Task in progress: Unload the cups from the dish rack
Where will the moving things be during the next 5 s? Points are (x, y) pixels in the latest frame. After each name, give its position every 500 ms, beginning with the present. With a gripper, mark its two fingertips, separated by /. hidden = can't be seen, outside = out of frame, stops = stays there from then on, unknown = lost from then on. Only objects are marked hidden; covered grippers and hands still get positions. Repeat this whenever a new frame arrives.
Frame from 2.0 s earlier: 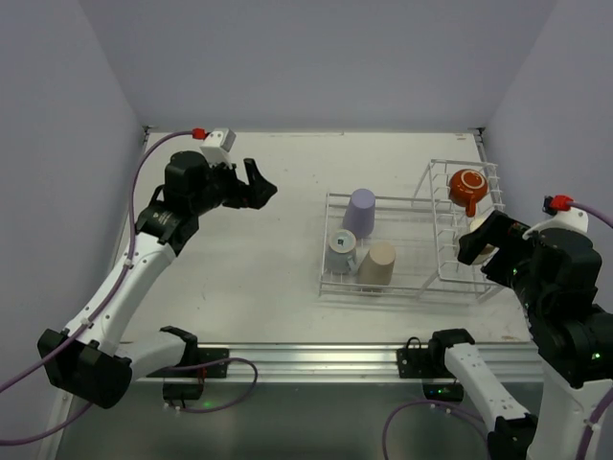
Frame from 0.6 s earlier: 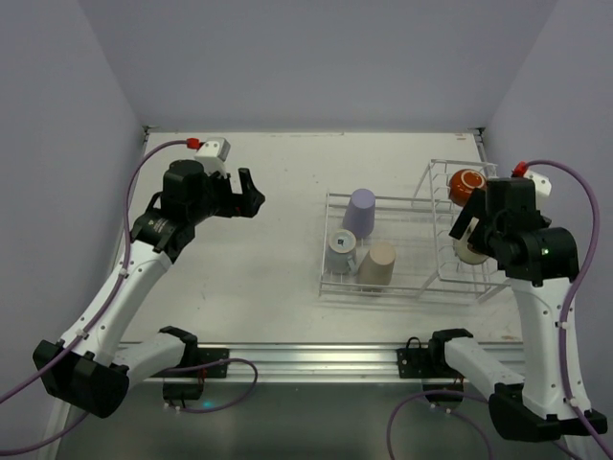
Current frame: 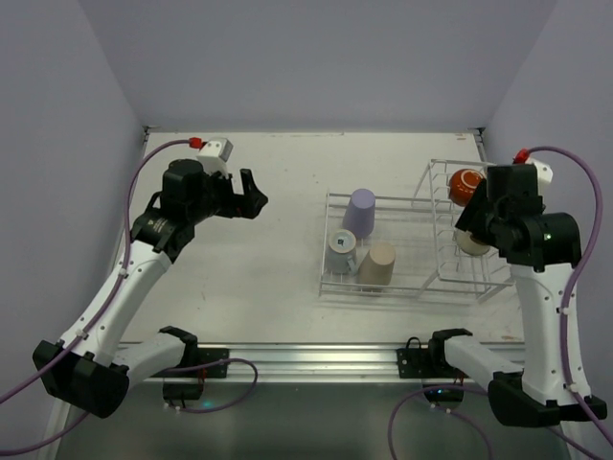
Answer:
cream metal cup with brown patch: (476, 235) (454, 201) (379, 191) (329, 187) (304, 189) (287, 184) (252, 174) (220, 185) (216, 197) (212, 208) (209, 216)
robot's left gripper: (235, 193)/(266, 198) (279, 175)/(291, 191) (294, 196)/(287, 203) (293, 197)/(283, 203) (292, 196)/(282, 202) (291, 196)/(291, 196) (255, 185)/(256, 185) (221, 193)/(222, 193) (212, 201)/(212, 201) (217, 218)/(218, 218) (215, 221)/(221, 221)
robot's right gripper: (470, 222)/(500, 236) (447, 193)/(473, 205) (380, 189)/(389, 190) (338, 186)/(344, 185) (304, 191)/(312, 192) (299, 188)/(310, 188) (319, 171)/(344, 174) (325, 179)/(358, 180) (335, 188)/(368, 186) (344, 193)/(379, 190) (347, 194)/(382, 191)

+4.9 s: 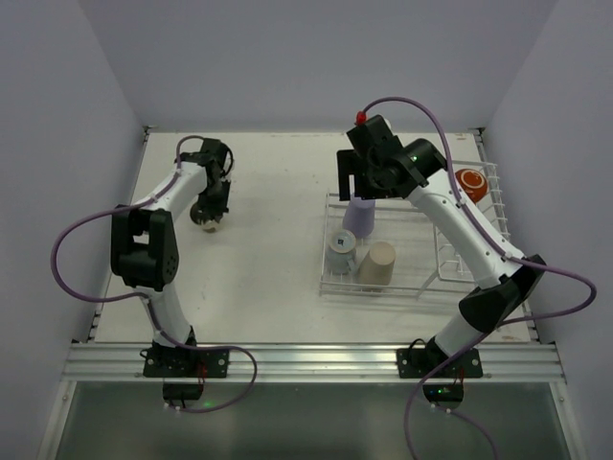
robot's left gripper: (217, 221)/(219, 221) (197, 205)/(221, 206) (244, 155)/(266, 157) (271, 176)/(288, 181) (276, 179)/(292, 185) (280, 182)/(295, 187) (293, 173)/(304, 177) (301, 166)/(309, 172) (302, 166)/(309, 172) (306, 169)/(313, 175) (307, 170)/(314, 176)
robot's right gripper: (347, 194)/(381, 192) (361, 189)/(397, 188) (437, 173)/(476, 185) (448, 184)/(488, 192) (457, 186)/(497, 193) (451, 181)/(489, 186) (450, 181)/(489, 182) (453, 185)/(493, 187) (450, 186)/(489, 188) (447, 180)/(486, 184) (447, 178)/(486, 181)

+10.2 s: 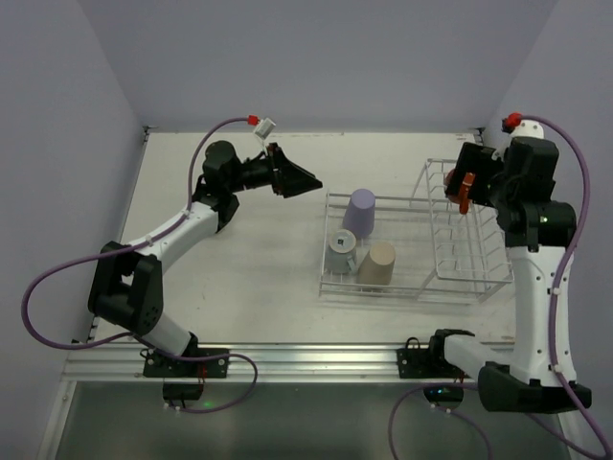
red-orange mug: (463, 187) (464, 187) (464, 187) (464, 187) (465, 186) (465, 181) (459, 174) (412, 181) (379, 189) (355, 193) (331, 189)
robot's left gripper: (315, 177)/(322, 183) (318, 179)/(324, 186) (318, 179)/(324, 186) (318, 179)/(324, 186) (318, 180)/(324, 186) (318, 180)/(325, 186) (323, 182)/(325, 180) (332, 183)/(325, 180) (348, 193)/(340, 187) (353, 192)/(344, 185) (347, 186)/(346, 185)
robot's right gripper: (452, 179)/(494, 188) (455, 211)/(477, 215) (458, 208)/(476, 211) (460, 206)/(472, 208) (460, 206)/(466, 207) (467, 203)/(473, 204) (456, 193)/(462, 194) (400, 207)/(402, 207) (382, 211)/(383, 211) (355, 217)/(356, 216) (338, 216)/(340, 215)

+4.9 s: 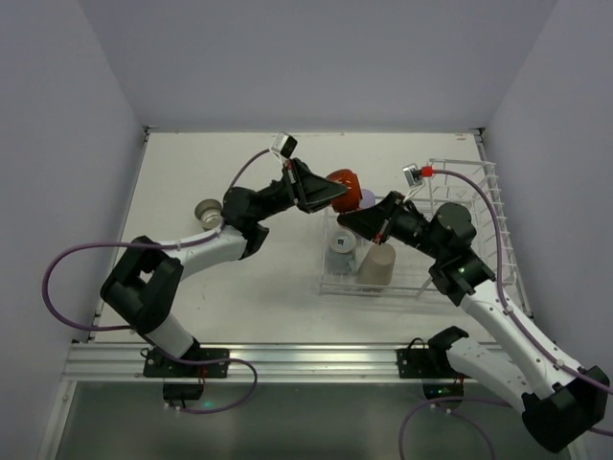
red-orange mug: (344, 193) (294, 178) (259, 169) (255, 206) (254, 215) stops
robot's left gripper: (348, 187)/(348, 186) (301, 172)/(301, 171) (269, 177)/(271, 177) (266, 211)/(269, 211) (265, 219)/(268, 220) (262, 219)/(265, 219) (255, 218)/(265, 218) (248, 212)/(268, 212) (248, 183)/(270, 184) (244, 152)/(268, 154) (251, 158)/(274, 161)
robot's right gripper: (340, 217)/(341, 217) (331, 214)/(356, 212) (323, 231)/(360, 226) (342, 235)/(381, 230) (347, 242)/(386, 238) (348, 247)/(387, 243) (341, 246)/(379, 239) (347, 240)/(386, 235) (359, 250)/(399, 247) (362, 257)/(400, 254) (367, 259)/(395, 258)

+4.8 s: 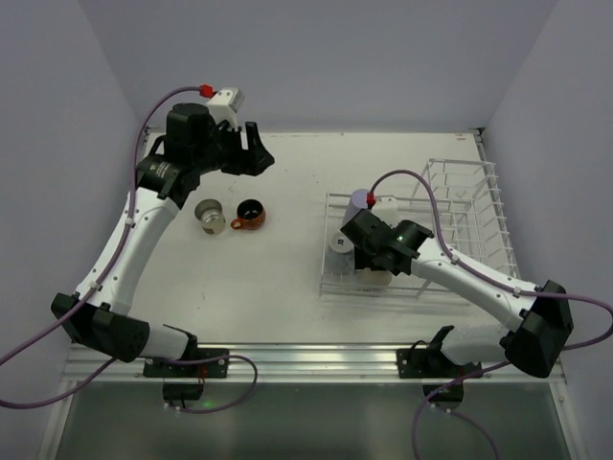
tall beige cup: (376, 265) (379, 244) (371, 232) (352, 223) (328, 209) (312, 203) (305, 195) (266, 160) (234, 169) (230, 172) (231, 185)
robot's left gripper: (250, 156)/(273, 159) (255, 164)/(277, 167) (293, 182)/(300, 184) (298, 195)/(296, 195) (301, 197)/(298, 197) (304, 198)/(302, 197) (305, 199)/(305, 199) (271, 158)/(272, 158) (243, 168)/(245, 168) (240, 168)/(242, 168) (242, 179)/(244, 180)
robot's right gripper: (367, 259)/(394, 258) (371, 234)/(401, 235) (374, 223)/(402, 225) (353, 222)/(372, 223) (334, 209)/(350, 207) (315, 206)/(330, 203) (318, 208)/(341, 207) (339, 221)/(369, 224) (350, 225)/(382, 227) stops

